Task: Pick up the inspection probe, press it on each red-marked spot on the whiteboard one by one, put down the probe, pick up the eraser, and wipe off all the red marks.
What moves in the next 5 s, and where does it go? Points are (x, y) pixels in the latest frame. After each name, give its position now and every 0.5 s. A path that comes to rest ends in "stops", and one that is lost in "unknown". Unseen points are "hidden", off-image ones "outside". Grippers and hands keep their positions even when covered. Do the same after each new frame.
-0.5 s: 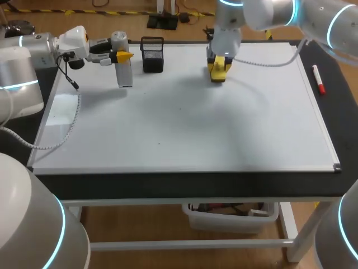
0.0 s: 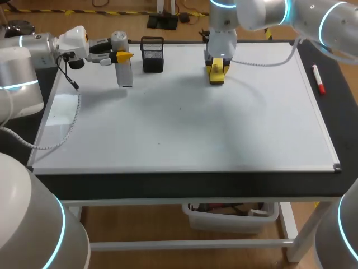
gray cylindrical inspection probe: (123, 60) (123, 60) (123, 60) (123, 60) (123, 60) (127, 43) (132, 29) (138, 23) (143, 18) (147, 16) (149, 17)
robot's left gripper: (127, 46) (127, 46) (127, 46) (127, 46) (127, 46) (131, 31) (138, 15) (145, 10) (149, 5) (153, 4) (154, 5)
robot's right gripper: (217, 72) (218, 71) (230, 60) (250, 43) (262, 29) stops

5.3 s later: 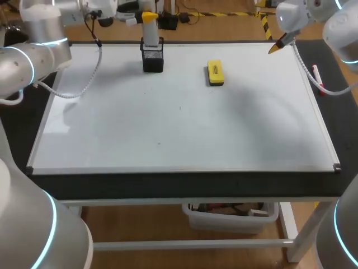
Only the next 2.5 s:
gray cylindrical inspection probe: (149, 19) (150, 23) (152, 28) (152, 33) (152, 37) (153, 39)
robot's left gripper: (154, 7) (155, 11) (157, 16) (158, 21) (157, 25) (158, 28)

